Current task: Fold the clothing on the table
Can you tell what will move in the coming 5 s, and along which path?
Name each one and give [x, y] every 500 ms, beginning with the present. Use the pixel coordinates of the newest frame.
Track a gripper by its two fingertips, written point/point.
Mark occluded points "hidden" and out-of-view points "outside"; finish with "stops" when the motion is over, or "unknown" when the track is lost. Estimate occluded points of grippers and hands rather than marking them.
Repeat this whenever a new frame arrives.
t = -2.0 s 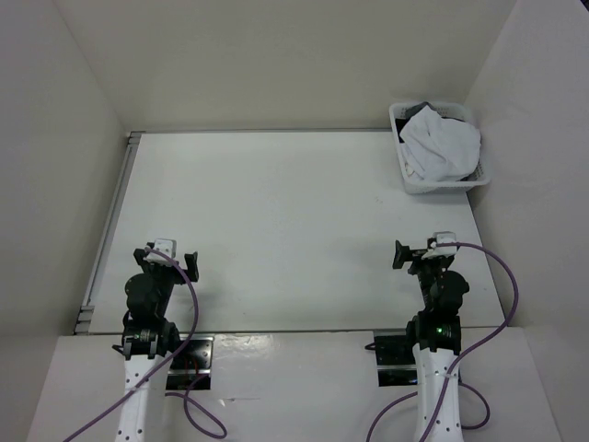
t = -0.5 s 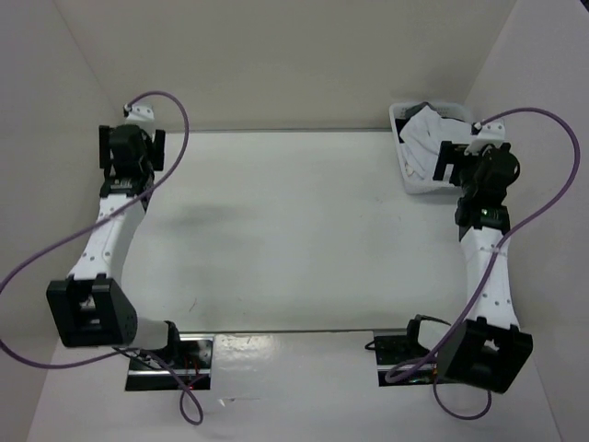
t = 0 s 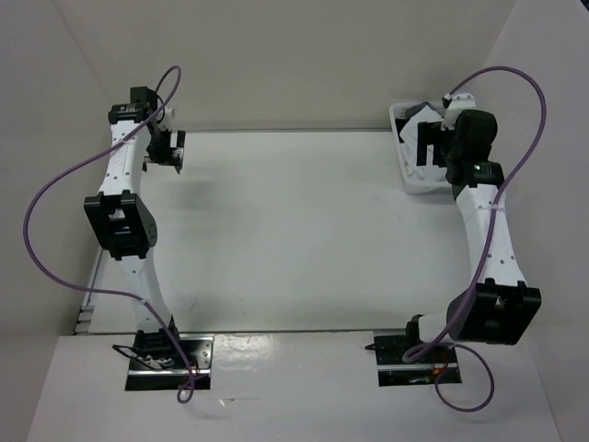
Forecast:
black skirt: [431, 144] [431, 144] [431, 144] [431, 144] [431, 144] [427, 147] [366, 181] [376, 187] stops
white garment: [439, 146] [439, 146] [439, 146] [439, 146] [439, 146] [429, 116] [398, 138] [453, 109] [446, 142] [437, 151] [436, 152]
robot's left gripper: [147, 170]/[177, 171] [105, 149]/[146, 151] [94, 195]/[133, 191] [100, 212]/[138, 207] [105, 216]/[142, 212] [107, 216]/[144, 212] [112, 213]/[149, 210] [112, 213]/[149, 210] [112, 214]/[148, 210] [107, 217]/[144, 213] [119, 218]/[154, 214]
robot's right gripper: [424, 150]/[459, 147] [429, 142]/[460, 142] [437, 141]/[463, 143] [425, 147]/[451, 149] [433, 153]/[433, 153] [444, 102]/[444, 102] [407, 116]/[407, 116] [473, 71]/[473, 71] [454, 111]/[454, 111] [425, 102]/[455, 100] [331, 213]/[351, 200]

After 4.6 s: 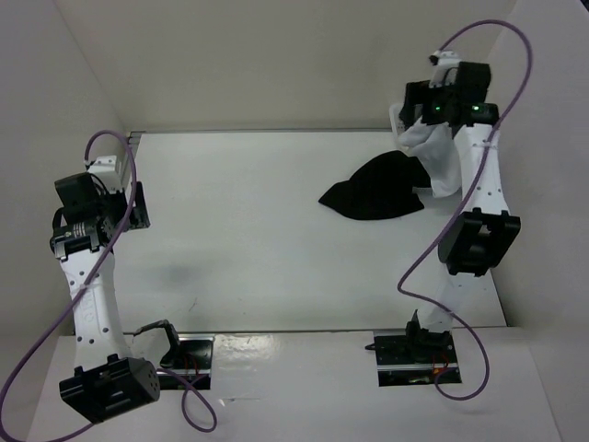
black skirt: [379, 188] [379, 188] [377, 189] [339, 189] [261, 184] [294, 234] [306, 237] stops
robot's left gripper: [108, 217]/[145, 212] [121, 218]/[155, 215] [123, 219]/[157, 216] [123, 219]/[157, 216] [124, 219]/[158, 216] [127, 219]/[160, 217] [142, 219]/[172, 221] [155, 216]/[185, 222] [253, 217]/[270, 242] [278, 240]/[290, 266] [286, 247]/[298, 272]
robot's right gripper: [399, 117]/[428, 111] [335, 217]/[356, 203] [341, 215]/[353, 207] [305, 209]/[305, 209] [254, 160]/[254, 160] [328, 199]/[342, 193] [326, 199]/[344, 187] [327, 213]/[343, 198] [388, 194]/[408, 191] [390, 196]/[411, 193] [391, 197]/[412, 194]

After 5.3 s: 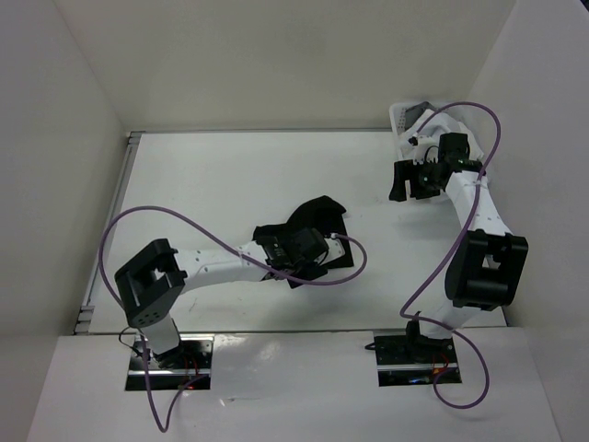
black skirt: [306, 238] [306, 238] [306, 237] [304, 234] [295, 228] [280, 219] [274, 214] stops
robot's left gripper: [288, 250]/[299, 274] [292, 255]/[300, 273] [301, 260]/[301, 260] [289, 217]/[289, 217] [253, 195]/[253, 195] [243, 169]/[243, 169] [205, 141]/[232, 151] [176, 175]/[204, 180] [137, 209]/[168, 208] [124, 217]/[156, 213] [122, 218]/[154, 214]
robot's right gripper: [391, 197]/[412, 194] [390, 197]/[411, 194] [389, 197]/[410, 194] [379, 199]/[398, 195] [361, 208]/[379, 201] [361, 208]/[378, 202] [363, 209]/[381, 203] [313, 199]/[329, 188] [290, 172]/[306, 162] [273, 169]/[288, 160] [267, 180]/[280, 171]

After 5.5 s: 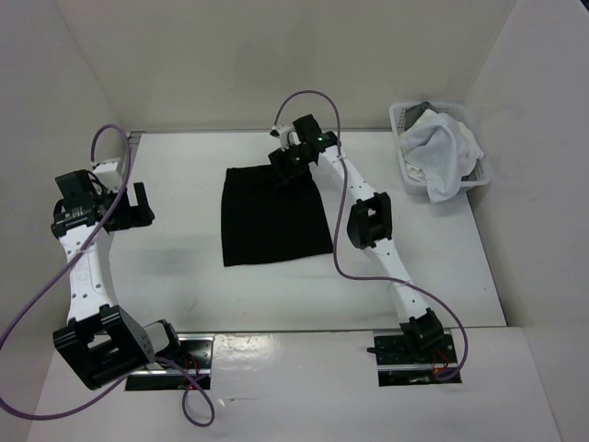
black skirt: [274, 214] [274, 214] [274, 214] [274, 214] [274, 214] [274, 214] [276, 220] [289, 235] stops
robot's left gripper: [121, 219]/[153, 215] [122, 221]/[154, 217] [132, 218]/[163, 215] [200, 193]/[225, 200] [234, 195]/[256, 204] [238, 211]/[260, 220] [237, 214]/[259, 223] [249, 237]/[270, 249] [252, 244]/[272, 258] [230, 191]/[250, 198] [235, 194]/[252, 196]
robot's right gripper: [274, 186]/[287, 177] [301, 174]/[316, 167] [270, 173]/[286, 162] [280, 186]/[296, 174] [285, 190]/[302, 178] [286, 196]/[302, 184] [296, 201]/[313, 189] [309, 210]/[326, 198] [316, 217]/[334, 204] [317, 198]/[337, 185] [332, 192]/[352, 181]

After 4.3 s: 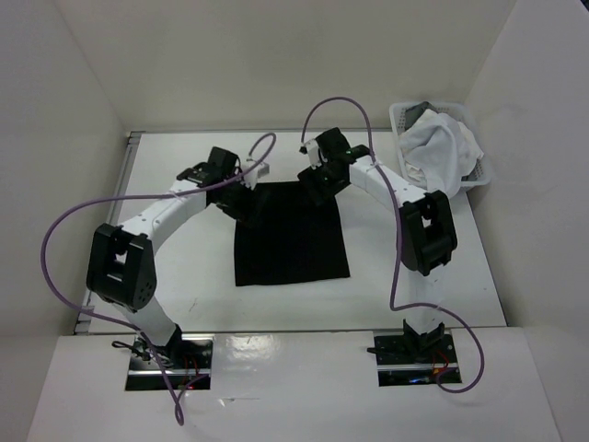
robot's left gripper: [242, 214]/[263, 226] [229, 198]/[247, 201] [236, 189]/[254, 192] [240, 192]/[254, 194] [249, 193]/[259, 195] [253, 194]/[254, 195] [252, 198]/[253, 198] [253, 199]/[253, 199] [255, 200]/[255, 200] [255, 200]/[255, 200] [255, 188]/[255, 188]
robot's right gripper: [315, 204]/[334, 191] [330, 193]/[351, 182] [332, 194]/[353, 183] [332, 194]/[353, 183] [332, 196]/[352, 185] [325, 190]/[345, 180] [324, 182]/[342, 176] [323, 184]/[338, 180] [322, 184]/[328, 182] [322, 187]/[322, 187] [323, 181]/[323, 181]

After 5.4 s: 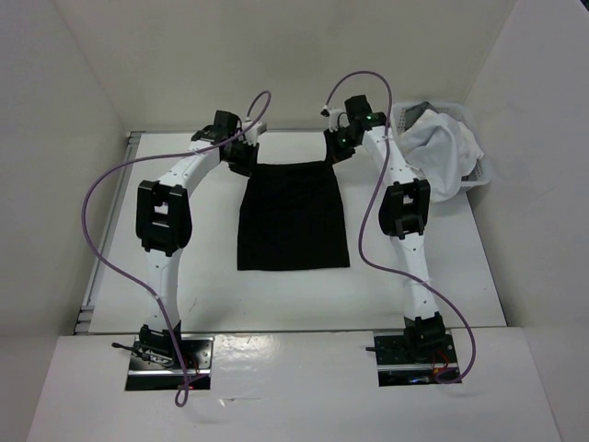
black skirt: [293, 218] [291, 215] [287, 213] [283, 211] [279, 210] [277, 211] [278, 213] [279, 215] [279, 219] [279, 225] [279, 225]
robot's left gripper: [258, 176]/[258, 176] [246, 168]/[246, 168] [242, 172]/[242, 173] [238, 206]/[238, 206] [235, 200]/[235, 200] [235, 169]/[236, 169] [239, 175]/[239, 175] [239, 179]/[240, 179] [235, 193]/[236, 194] [222, 208]/[231, 212] [164, 203]/[185, 204]
robot's right gripper: [325, 166]/[325, 166] [323, 160]/[323, 160] [329, 156]/[329, 156] [326, 196]/[326, 196] [322, 199]/[322, 199] [321, 158]/[321, 158] [320, 166]/[320, 166] [322, 173]/[322, 173] [318, 189]/[318, 189] [313, 227]/[315, 223] [298, 218]/[309, 196]

